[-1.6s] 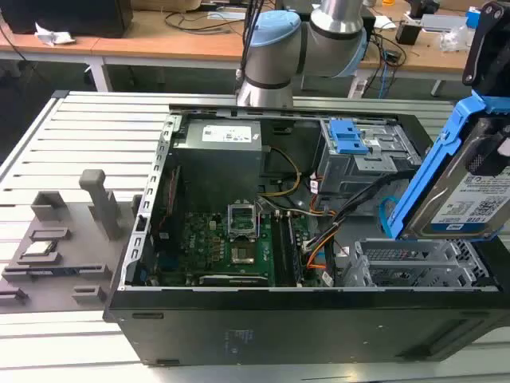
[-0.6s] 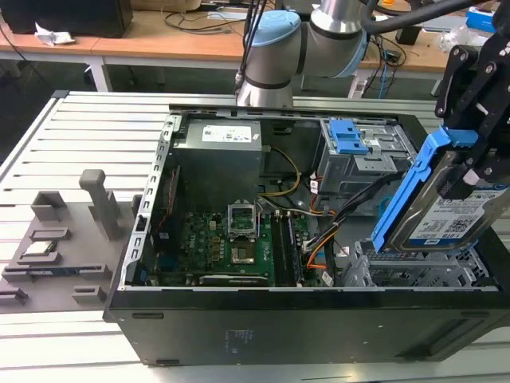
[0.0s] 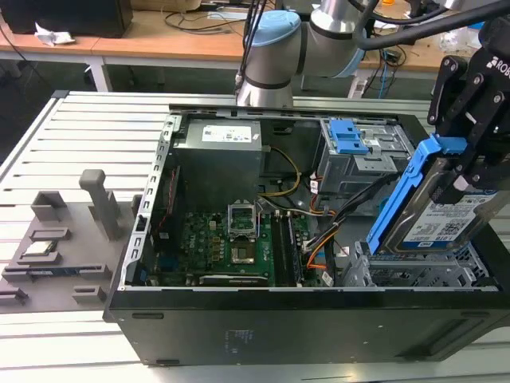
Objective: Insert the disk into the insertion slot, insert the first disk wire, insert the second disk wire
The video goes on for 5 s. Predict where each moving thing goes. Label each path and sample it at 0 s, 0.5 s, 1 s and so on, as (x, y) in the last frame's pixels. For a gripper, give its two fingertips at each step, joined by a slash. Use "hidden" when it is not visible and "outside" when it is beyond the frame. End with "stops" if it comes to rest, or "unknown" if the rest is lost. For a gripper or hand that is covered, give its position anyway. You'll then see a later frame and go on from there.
hard disk in blue caddy: (446, 199) (442, 203) (437, 208) (433, 213) (430, 217) (427, 221) (424, 226) (418, 236) (412, 247) (407, 256) (402, 264)
black two-finger gripper: (445, 200)/(442, 191) (440, 204)/(437, 195) (435, 209)/(433, 199) (430, 214)/(428, 205) (427, 219)/(424, 209) (423, 224)/(421, 214) (419, 229)/(417, 219) (418, 232)/(414, 213) (418, 233)/(412, 207) (416, 229)/(411, 210) (413, 226)/(410, 214)

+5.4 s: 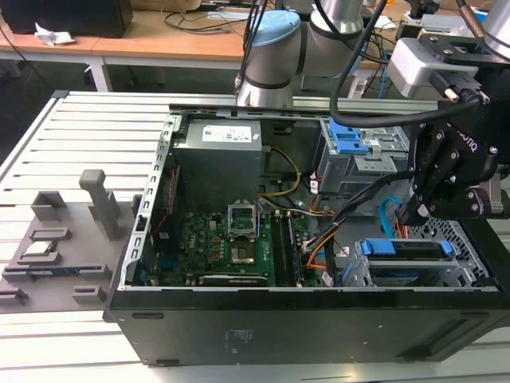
black two-finger gripper: (412, 223)/(410, 216) (416, 223)/(414, 216) (426, 223)/(424, 215) (432, 213)/(429, 206) (428, 210)/(426, 203) (423, 207)/(421, 201) (424, 209)/(420, 201) (424, 211)/(420, 200) (424, 214)/(419, 200) (422, 216)/(416, 203) (421, 216)/(415, 203)

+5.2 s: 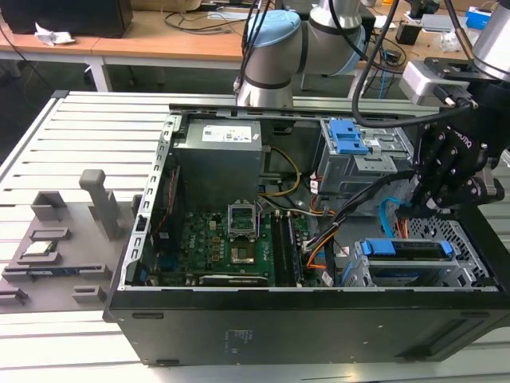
red and black disk power cable: (407, 220) (407, 220) (407, 221) (409, 224) (410, 227) (412, 229) stops
black two-finger gripper: (421, 216)/(415, 203) (420, 215)/(416, 206) (420, 217)/(418, 210) (423, 223)/(421, 217) (426, 230)/(424, 223) (429, 237)/(427, 230) (429, 240)/(427, 233) (429, 242)/(426, 235) (428, 244)/(426, 236) stops

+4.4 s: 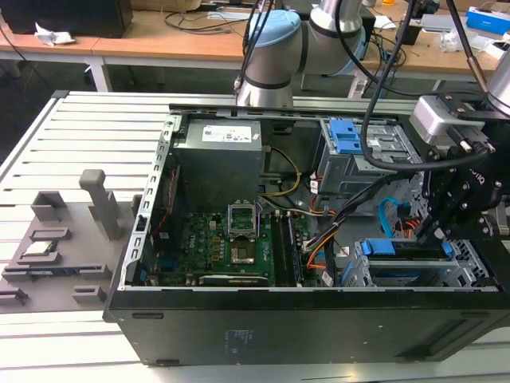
black two-finger gripper: (427, 245)/(425, 238) (427, 246)/(424, 239) (428, 243)/(426, 236) (433, 234)/(430, 226) (438, 225)/(434, 216) (442, 216)/(438, 207) (442, 216)/(438, 207) (442, 217)/(437, 205) (442, 219)/(435, 203) (425, 216)/(418, 201) (412, 217)/(406, 201)

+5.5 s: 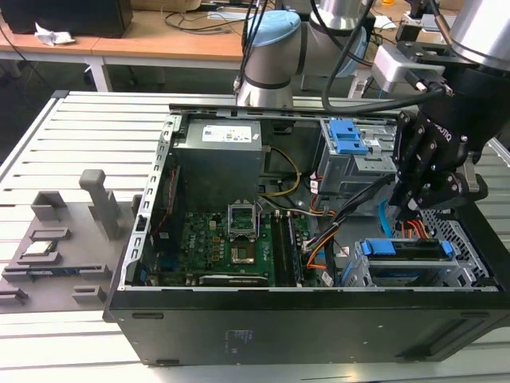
blue disk data cable: (390, 215) (391, 216) (392, 217) (393, 218) (394, 219) (395, 220) stops
black two-finger gripper: (403, 219)/(398, 203) (404, 221)/(399, 208) (405, 223)/(401, 212) (406, 225)/(403, 216) (408, 227)/(405, 220) (409, 232)/(407, 225) (411, 237)/(409, 230) (411, 240)/(409, 233) stops

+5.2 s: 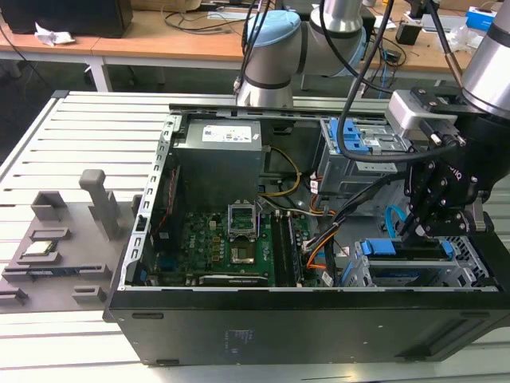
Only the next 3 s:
black two-finger gripper: (411, 243)/(409, 236) (410, 246)/(408, 238) (410, 248)/(407, 237) (415, 237)/(412, 226) (422, 222)/(418, 212) (425, 217)/(421, 207) (426, 215)/(422, 205)

